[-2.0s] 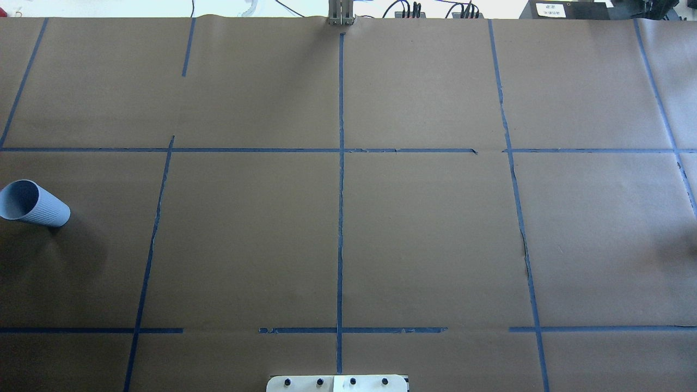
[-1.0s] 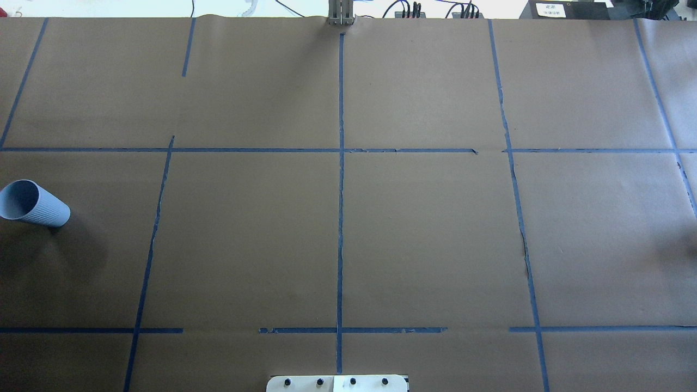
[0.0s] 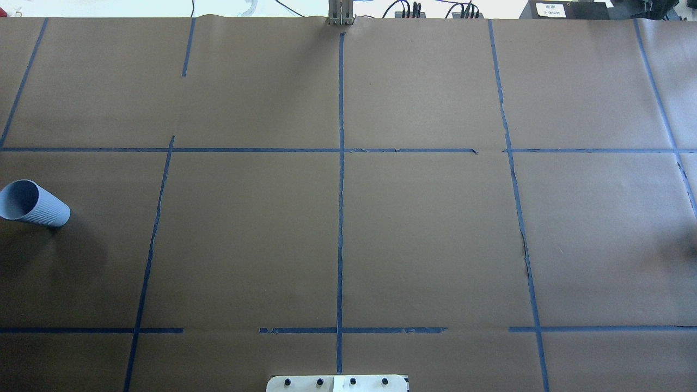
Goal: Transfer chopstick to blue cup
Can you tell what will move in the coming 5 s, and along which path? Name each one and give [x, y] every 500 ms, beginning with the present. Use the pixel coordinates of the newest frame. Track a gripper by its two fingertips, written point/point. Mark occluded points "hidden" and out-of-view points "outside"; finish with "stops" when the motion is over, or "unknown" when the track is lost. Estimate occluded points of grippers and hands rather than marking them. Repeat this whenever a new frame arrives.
blue ribbed cup: [34, 204] [34, 204] [34, 204] [35, 202] [54, 197] [183, 190] [269, 194] [334, 202] [337, 207] [332, 210] [331, 210]
robot's left gripper: outside outside outside/[20, 203] outside/[22, 201] [23, 189]/[26, 190] [147, 174]/[149, 174] [284, 200]/[286, 200] [312, 199]/[314, 199] [315, 205]/[319, 205] [307, 202]/[330, 201] [286, 182]/[331, 179]

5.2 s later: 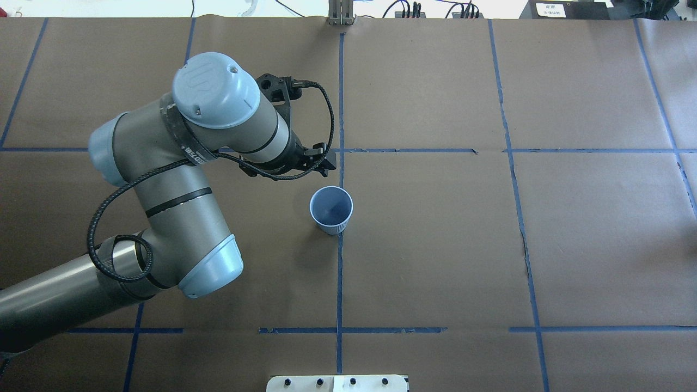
robot's left gripper: [278, 175]/[323, 171] [260, 168]/[305, 163] [255, 170]/[300, 165] [255, 170]/[301, 165] [257, 169]/[303, 164] [257, 169]/[303, 163] [257, 170]/[303, 164] [257, 169]/[303, 164] [255, 165]/[301, 159] [229, 147]/[275, 140] [201, 130]/[247, 127]
robot's right gripper: outside outside outside outside outside outside outside outside outside outside [577, 62]/[580, 64]

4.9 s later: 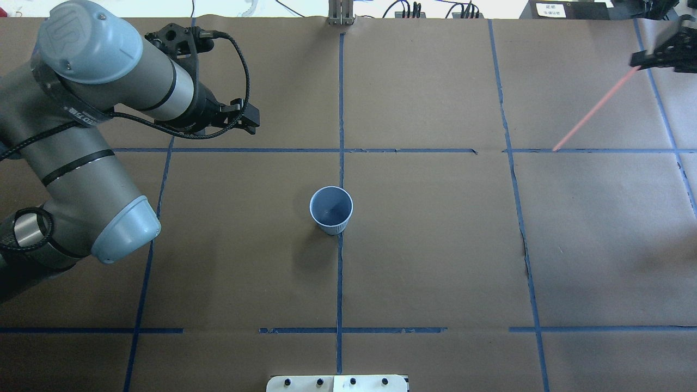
pink chopstick: [597, 108] [492, 124] [386, 141] [356, 162] [351, 184] [347, 193] stops
robot's left gripper: [205, 133]/[251, 129] [181, 124]/[228, 123] [173, 120]/[219, 121] [173, 121]/[219, 122] [173, 122]/[219, 122] [174, 122]/[220, 123] [166, 118]/[212, 121] [98, 104]/[142, 116] outside/[12, 92] outside outside
robot's right gripper: [620, 62]/[622, 64] [450, 80]/[453, 83] [393, 106]/[396, 109] [382, 126]/[386, 128] [376, 150]/[379, 152] [360, 158]/[380, 169] [382, 150]/[420, 170] [518, 144]/[557, 152] [650, 134]/[689, 131] outside outside

